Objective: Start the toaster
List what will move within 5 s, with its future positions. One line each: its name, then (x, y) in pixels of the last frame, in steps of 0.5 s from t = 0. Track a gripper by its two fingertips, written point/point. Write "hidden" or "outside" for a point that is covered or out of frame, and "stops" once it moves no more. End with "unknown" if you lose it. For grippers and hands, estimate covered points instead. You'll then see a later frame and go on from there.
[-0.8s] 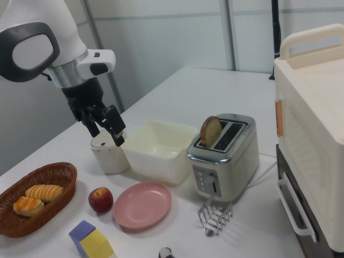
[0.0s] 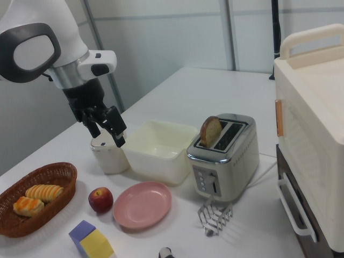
toaster lever: (210, 180) (210, 180) (210, 180) (210, 180) (210, 180) (210, 180) (210, 180) (210, 180) (210, 180) (211, 184) (212, 190)
slice of bread: (211, 133) (211, 133) (211, 133) (211, 133) (211, 133) (211, 133) (211, 133) (211, 133) (211, 134) (212, 137) (213, 142)
gripper: (121, 144)/(99, 136) (118, 149)/(105, 145) (114, 149)/(114, 149) (153, 157)/(153, 157) (191, 173)/(191, 173) (205, 184)/(204, 184) (206, 185)/(206, 185) (207, 183)/(207, 183) (208, 181)/(208, 181) (210, 186)/(210, 186) (212, 190)/(212, 190)

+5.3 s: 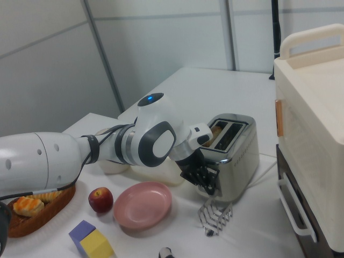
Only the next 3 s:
toaster lever: (213, 193) (212, 188) (212, 184) (211, 180) stops
slice of bread: (213, 144) (213, 140) (212, 136) (212, 133) stops
gripper: (213, 193)/(212, 193) (213, 193)/(212, 193) (214, 181)/(213, 181) (192, 167)/(192, 167) (157, 154)/(144, 153) (128, 139)/(103, 135) (122, 148)/(100, 140)

